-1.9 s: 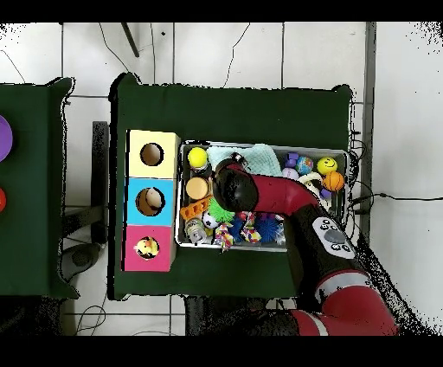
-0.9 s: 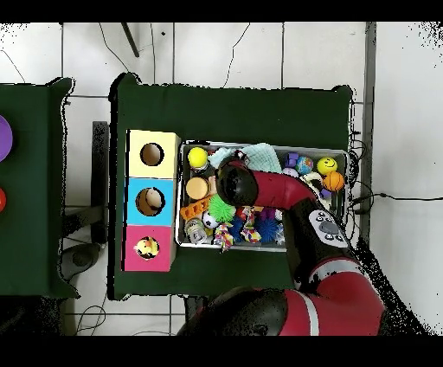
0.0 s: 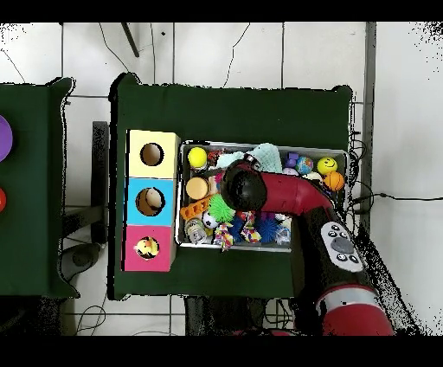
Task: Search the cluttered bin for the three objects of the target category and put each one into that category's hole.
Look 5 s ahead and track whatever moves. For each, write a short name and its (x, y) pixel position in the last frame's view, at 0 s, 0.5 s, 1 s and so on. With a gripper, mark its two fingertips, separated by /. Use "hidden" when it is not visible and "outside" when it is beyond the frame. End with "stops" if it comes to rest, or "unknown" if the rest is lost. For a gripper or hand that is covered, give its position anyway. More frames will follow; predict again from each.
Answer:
light blue cloth: (250, 167) (257, 171) (262, 173) (271, 177) (281, 181) (286, 184) (288, 187) stops
gripper: (240, 164)/(240, 164) (259, 172)/(259, 172) (265, 175)/(265, 175) (275, 180)/(275, 180) (294, 187)/(294, 187) (304, 192)/(304, 192) (290, 193)/(301, 184) (285, 195)/(296, 185) (271, 187)/(282, 178) (253, 184)/(263, 175) (242, 178)/(252, 169)

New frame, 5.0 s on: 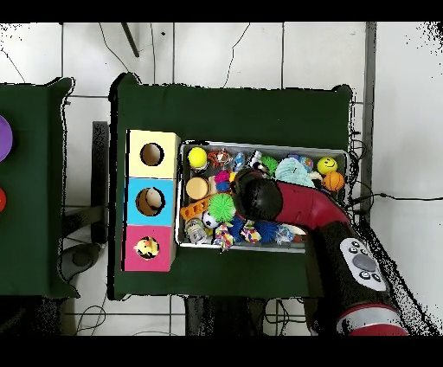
gripper: (243, 178)/(253, 169) (228, 172)/(238, 163) (224, 165)/(235, 157) (231, 173)/(242, 166) (229, 178)/(239, 170) (222, 170)/(232, 162) (221, 165)/(232, 157) (225, 165)/(235, 158) (226, 165)/(237, 158) (227, 163)/(238, 156) (224, 163)/(234, 157)

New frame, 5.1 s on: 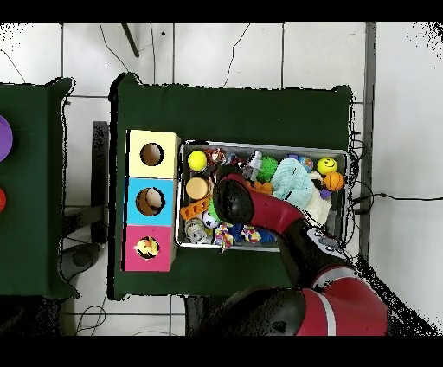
orange tiger plush toy: (215, 156) (212, 155) (208, 154) (205, 153) (201, 153) (200, 153) (198, 152) (195, 150) (192, 144) (197, 132) (196, 149)
plain yellow ball: (197, 161) (197, 163) (195, 166) (193, 170) (191, 172) (192, 172) (191, 171) (192, 175) (190, 185) (190, 181) (192, 171)
gripper: (222, 163)/(232, 156) (217, 162)/(228, 155) (211, 160)/(222, 154) (208, 159)/(219, 152) (201, 157)/(212, 150) (200, 157)/(211, 151) (202, 153)/(203, 153) (200, 153)/(200, 153) (196, 145)/(196, 144) (203, 133)/(203, 133) (202, 152)/(202, 152)

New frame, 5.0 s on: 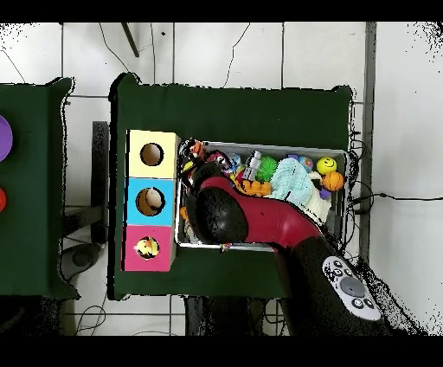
orange tiger plush toy: (196, 149) (197, 158) (197, 158) (197, 158) (197, 158) (197, 158) (197, 158) (197, 159) (194, 176) (186, 198) (175, 211)
gripper: (202, 152)/(202, 152) (202, 161)/(202, 161) (202, 161)/(202, 161) (202, 161)/(202, 161) (202, 161)/(202, 161) (202, 162)/(202, 161) (202, 162)/(202, 161) (202, 162)/(202, 162) (199, 176)/(199, 175) (192, 203)/(192, 203) (183, 214)/(184, 214)

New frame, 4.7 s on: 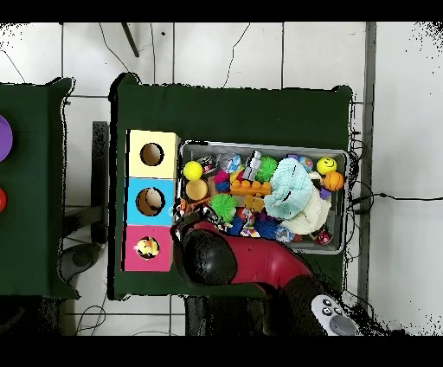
orange tiger plush toy: (183, 207) (169, 214) (155, 217) (150, 221) (147, 231) (144, 242) stops
gripper: (189, 210)/(189, 210) (178, 216)/(178, 216) (163, 220)/(163, 220) (156, 226)/(157, 226) (154, 235)/(154, 235) (152, 246)/(152, 246) (147, 254)/(147, 254) (147, 248)/(147, 248) (147, 247)/(147, 247) (146, 249)/(153, 241) (146, 250)/(154, 240)

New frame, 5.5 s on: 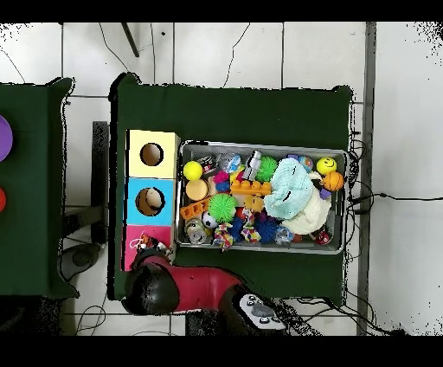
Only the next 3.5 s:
gripper: (150, 246)/(150, 246) (150, 241)/(150, 241) (147, 244)/(157, 233) (151, 245)/(161, 235) (150, 256)/(160, 245) (146, 261)/(157, 250) (149, 242)/(149, 242) (149, 236)/(149, 236)

